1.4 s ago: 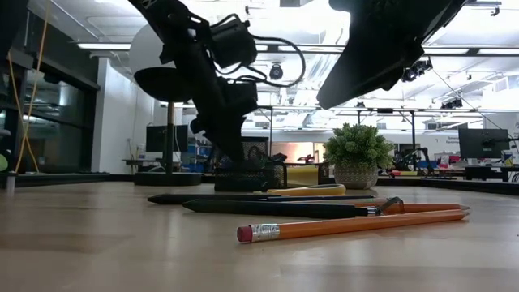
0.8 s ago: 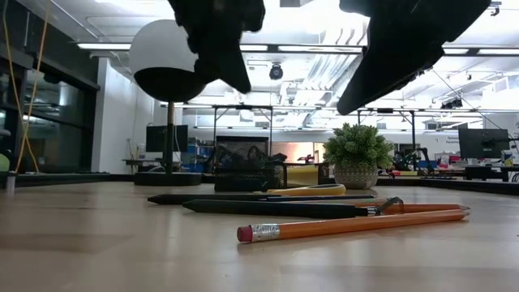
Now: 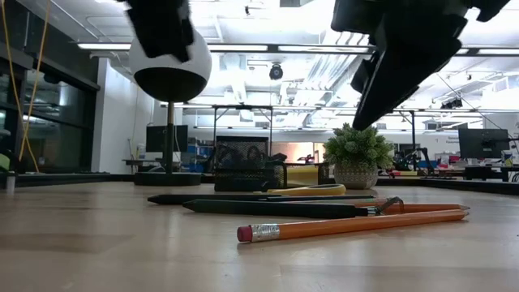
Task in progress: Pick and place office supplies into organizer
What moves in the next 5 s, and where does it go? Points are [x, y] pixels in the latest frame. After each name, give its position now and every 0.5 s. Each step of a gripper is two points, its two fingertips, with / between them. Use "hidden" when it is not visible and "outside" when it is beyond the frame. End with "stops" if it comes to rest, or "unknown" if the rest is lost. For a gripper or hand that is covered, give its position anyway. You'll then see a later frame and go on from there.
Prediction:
black binder clip: [387, 206] [387, 206] [387, 206] [387, 206] [387, 206] [387, 206] [389, 206] [363, 189] [317, 162] [280, 145] [259, 143]
robot's left gripper: [180, 31]/[180, 29] [125, 43]/[123, 42] [120, 58]/[119, 56] [128, 57]/[126, 56] [132, 57]/[131, 56] [135, 55]/[134, 54] [135, 55]/[134, 54] [135, 55]/[134, 54] [118, 58]/[116, 57] [42, 7]/[38, 6] [65, 5]/[63, 4]
robot's right gripper: [362, 117]/[355, 127] [354, 147]/[350, 155] [341, 169]/[339, 172] [344, 172]/[342, 173] [348, 177]/[347, 177] [358, 199]/[356, 199] [365, 216]/[363, 215] [367, 220]/[366, 220] [306, 154]/[306, 154] [273, 150]/[273, 150] [250, 144]/[250, 144]

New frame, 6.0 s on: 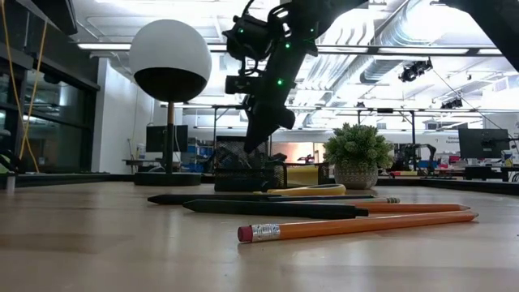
robot's left gripper: [66, 5]/[65, 4] [66, 6]/[65, 4] [67, 12]/[66, 11] [68, 13]/[66, 11] [78, 11]/[76, 10] [83, 5]/[82, 4] [84, 5]/[82, 4] [90, 5]/[89, 4] [92, 1]/outside stops
robot's right gripper: [245, 151]/[244, 150] [239, 133]/[239, 132] [250, 123]/[250, 123] [298, 134]/[298, 134] [386, 118]/[385, 118] [417, 151]/[412, 151] [473, 184]/[472, 184] outside [466, 178]/[453, 178] [469, 190]/[455, 189] [471, 198]/[458, 196]

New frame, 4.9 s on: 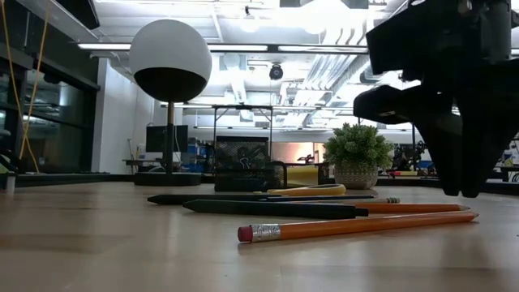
orange pencil with red eraser: [355, 225] [355, 225] [355, 225] [355, 225] [355, 226] [357, 226] [320, 221] [310, 220] stops
robot's left gripper: [90, 0]/outside [90, 0]/outside outside outside outside outside [92, 3]/[90, 1] [90, 5]/[89, 4] [86, 5]/[85, 4] outside [175, 8]/[175, 3]
robot's right gripper: [469, 197]/[455, 196] [477, 205]/[460, 203] [478, 211]/[462, 208] [479, 211]/[463, 209] [483, 211]/[466, 209] [473, 221]/[466, 220] [463, 201]/[463, 201] [449, 175]/[447, 175] [394, 134]/[392, 135] [425, 135]/[419, 138] outside

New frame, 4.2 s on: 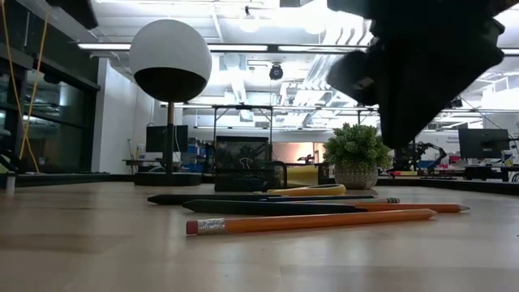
orange pencil with red eraser: [309, 221] [309, 221] [309, 221] [309, 221] [309, 221] [309, 221] [309, 221] [309, 221] [309, 221] [299, 219] [301, 191]
orange pencil: [377, 208] [377, 208] [377, 208] [377, 208] [377, 208] [377, 208] [377, 208] [377, 208] [377, 208] [349, 205] [331, 202]
black pen: [276, 208] [276, 208] [276, 208] [276, 208] [276, 208] [276, 208] [276, 208] [276, 208] [276, 208] [266, 207] [259, 207]
robot's left gripper: outside outside [253, 22]/[254, 17] [154, 133]/[156, 132] [163, 157]/[165, 156] [170, 185]/[193, 178] [191, 186]/[214, 180] [204, 185]/[216, 183] [212, 196]/[225, 194] [212, 207]/[214, 207] [209, 161]/[210, 161]
robot's right gripper: [397, 143]/[391, 144] outside/[513, 144] outside outside [462, 86]/[459, 87] [457, 84]/[453, 86] [457, 83]/[454, 85] [456, 82]/[454, 83] stops

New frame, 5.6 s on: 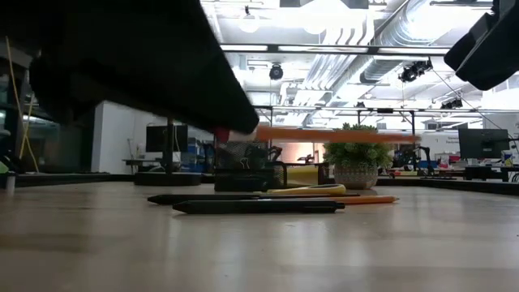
robot's left gripper: [255, 79]/[256, 79] [262, 15]/[263, 14] outside outside outside outside outside outside outside outside outside
robot's right gripper: [466, 73]/[463, 75] [469, 55]/[453, 71] outside/[378, 1] outside outside outside outside outside outside outside outside

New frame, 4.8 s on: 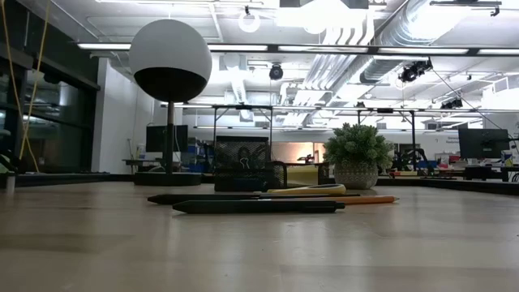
orange pencil with red eraser: hidden hidden [274, 17] [266, 63] [256, 124] [258, 127] [260, 135] [263, 144] stops
robot's right gripper: outside outside outside [242, 52]/[242, 53] [248, 94]/[249, 94] [247, 94]/[248, 95] [248, 99]/[251, 102] [248, 100]/[252, 105] [257, 83]/[261, 88] [317, 37]/[314, 47] [393, 48]/[387, 65]

